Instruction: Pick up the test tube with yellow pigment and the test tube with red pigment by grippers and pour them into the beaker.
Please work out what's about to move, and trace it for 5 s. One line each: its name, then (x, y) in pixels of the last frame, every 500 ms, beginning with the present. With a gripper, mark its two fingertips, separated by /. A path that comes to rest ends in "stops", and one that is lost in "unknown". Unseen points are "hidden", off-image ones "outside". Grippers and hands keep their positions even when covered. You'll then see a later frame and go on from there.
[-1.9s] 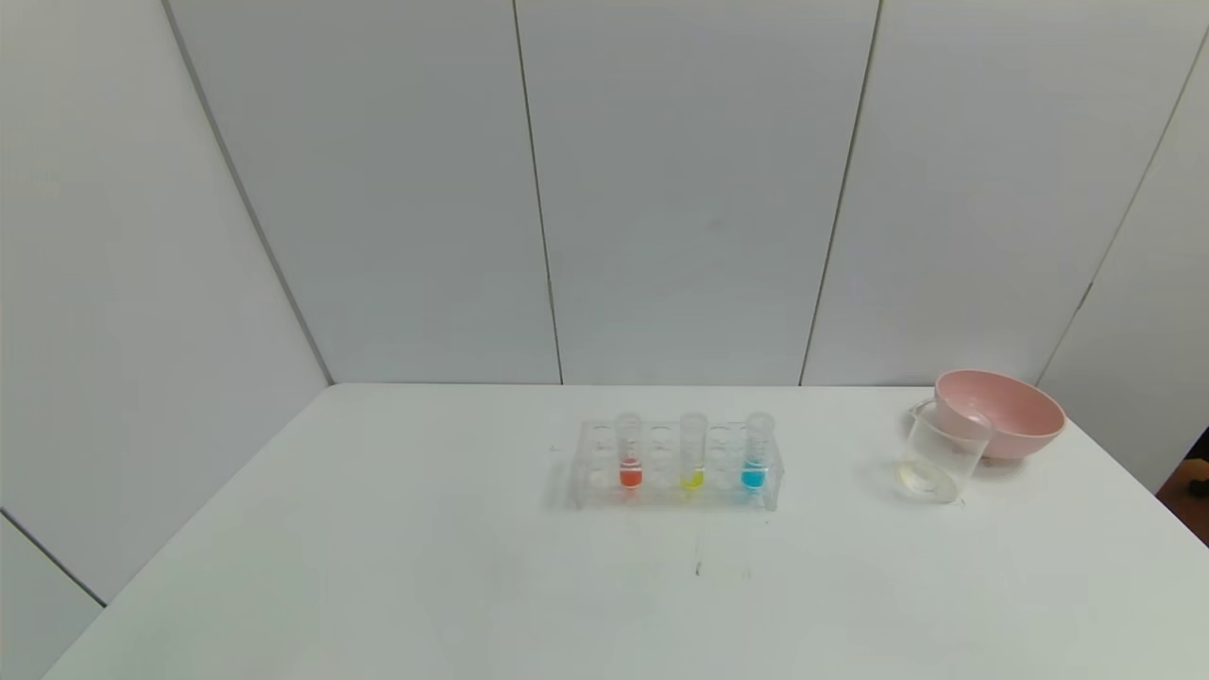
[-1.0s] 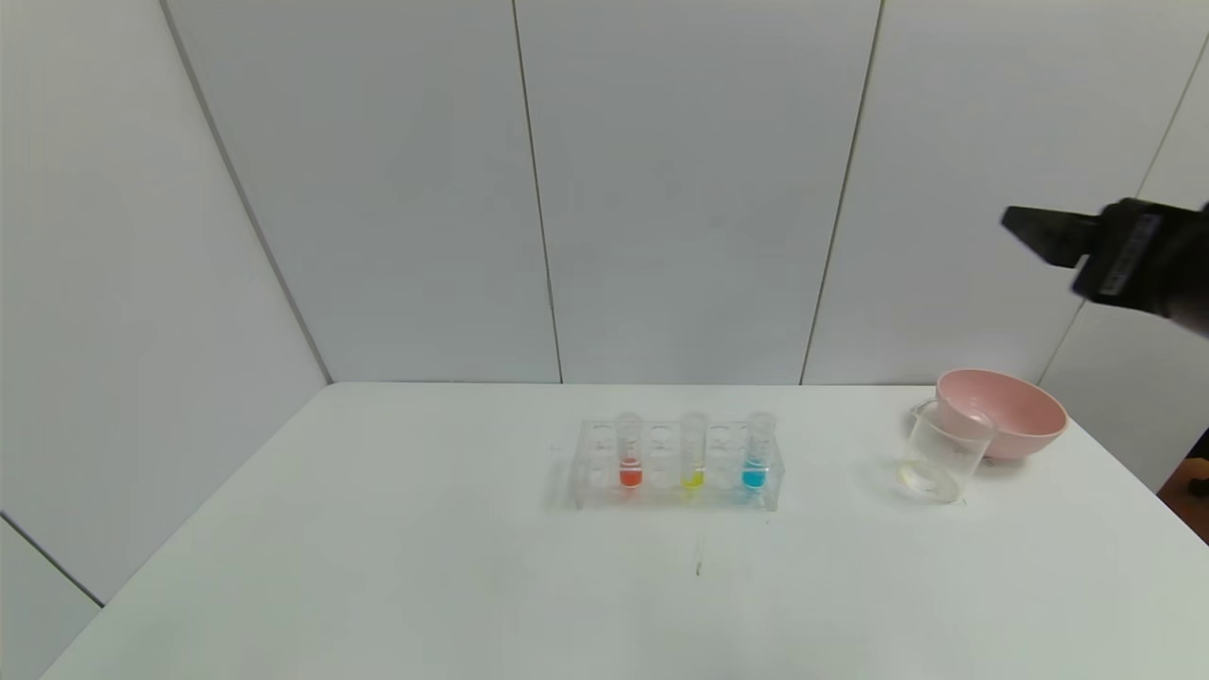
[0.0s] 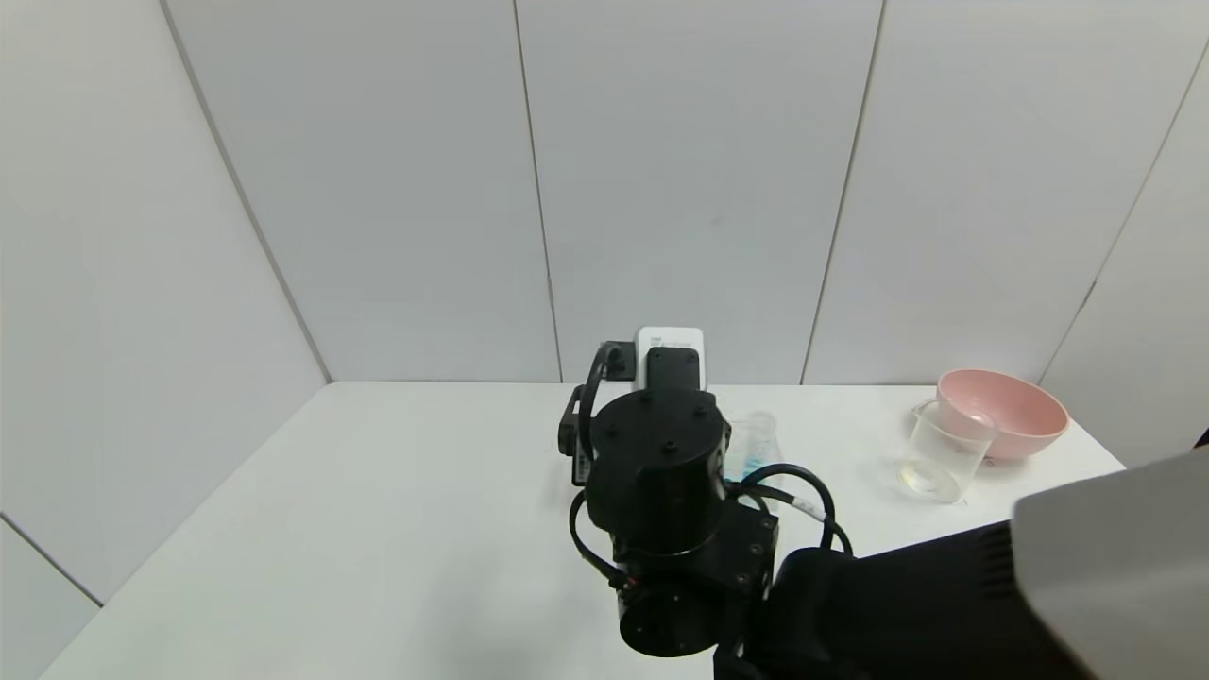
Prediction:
test tube with red pigment: hidden hidden hidden hidden hidden hidden hidden (867, 295) (999, 290) (1054, 286) (1047, 299)
robot's right gripper: (592, 386)/(699, 391) (575, 424)/(664, 425) (583, 434)/(663, 434) (606, 433)/(652, 432) (618, 429)/(642, 429) (627, 400)/(651, 400) (651, 324)/(678, 327) (808, 275)/(837, 276) (987, 266)/(1014, 262) (1018, 275)/(1042, 261) (1010, 303)/(1030, 283)

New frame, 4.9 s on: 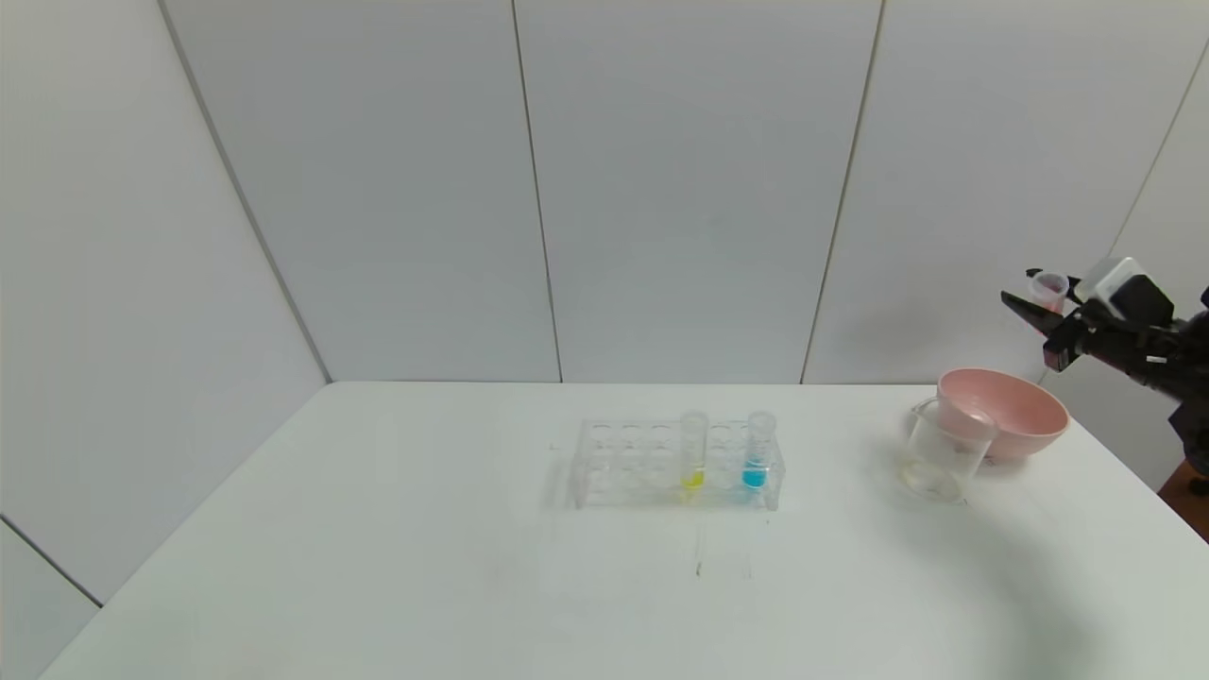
test tube with red pigment: (1048, 297) (1036, 318) (1028, 328) (1021, 337) (1013, 341) (1011, 342) (1010, 339) (1009, 334) (1016, 327) (1024, 321) (1033, 299)
robot's right gripper: (1011, 297)/(1032, 278) (1001, 319)/(1019, 297) (997, 329)/(1012, 306) (988, 333)/(1002, 310) (980, 336)/(992, 313) (982, 337)/(993, 314) (981, 335)/(992, 313) (982, 329)/(993, 307) (989, 323)/(999, 301) (995, 317)/(1005, 295) (1002, 300)/(1016, 278)

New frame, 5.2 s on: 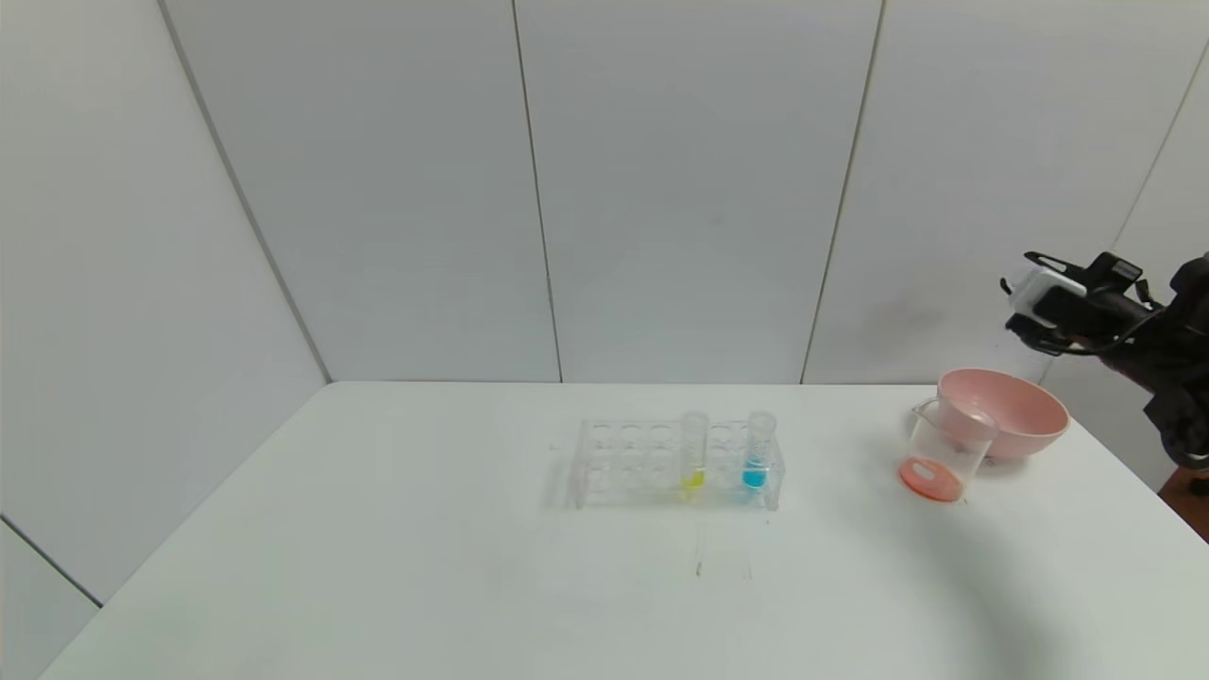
test tube with red pigment: (1037, 289) (1044, 338) (1039, 386) (993, 413) (992, 414) (992, 414) hidden (992, 414) stops
robot's right gripper: (1012, 281)/(1032, 259) (1043, 276)/(1071, 272) (1022, 376)/(1047, 377) (1004, 379)/(1058, 380) (1022, 324)/(1096, 325) (916, 319)/(1005, 331) (785, 408)/(887, 409) (690, 488)/(789, 479) (636, 465)/(723, 458) (643, 450)/(721, 444) (667, 450)/(697, 448)

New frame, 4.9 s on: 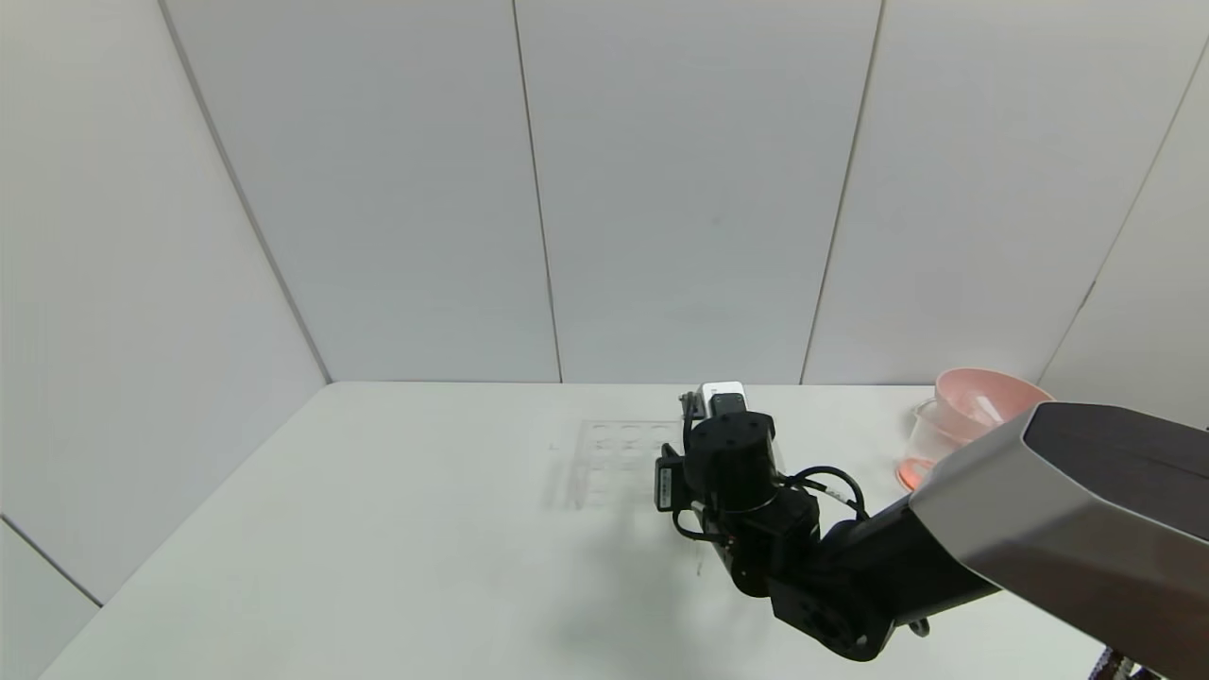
test tube with yellow pigment: hidden hidden (688, 404) (787, 341) (945, 318) (1054, 313) (1083, 319) (1064, 337) (1057, 344) (1045, 346) (1034, 349)
robot's right gripper: (664, 450)/(700, 448) (670, 442)/(693, 440) (678, 393)/(702, 391) (760, 323)/(786, 324) (937, 317)/(962, 317) (1094, 292)/(1118, 282) (1074, 331)/(1096, 312) (1053, 350)/(1070, 328) (1045, 351)/(1060, 329) (1033, 357)/(1046, 335) (1029, 355)/(1041, 333)

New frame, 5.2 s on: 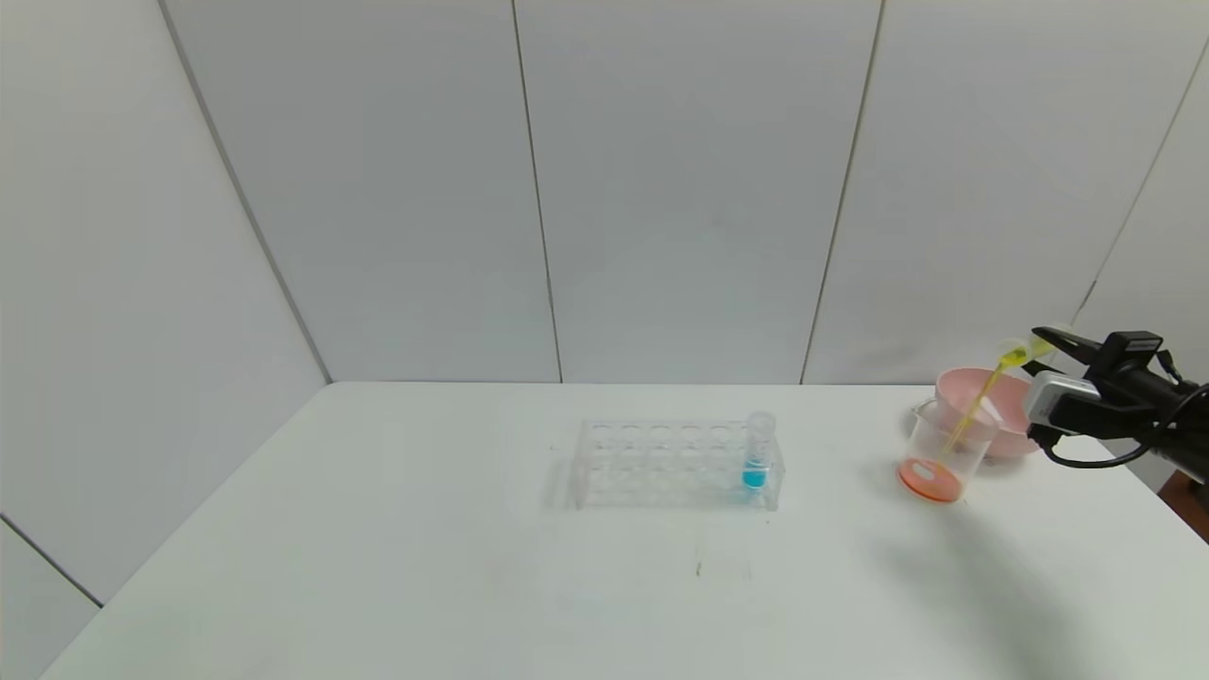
test tube with yellow pigment: (1030, 349) (1033, 349) (1033, 347) (1033, 339) (1033, 331) (1031, 321) (1027, 343) (1009, 381) (994, 414) stops
robot's right gripper: (1028, 357)/(1040, 336) (1030, 359)/(1042, 338) (1028, 358)/(1038, 336) (1029, 352)/(1037, 331) (1031, 352)/(1040, 330) (1029, 322)/(1051, 305) (1026, 338)/(1049, 339) (1022, 371)/(1058, 375) (1032, 331)/(1098, 336) (1199, 206)/outside outside

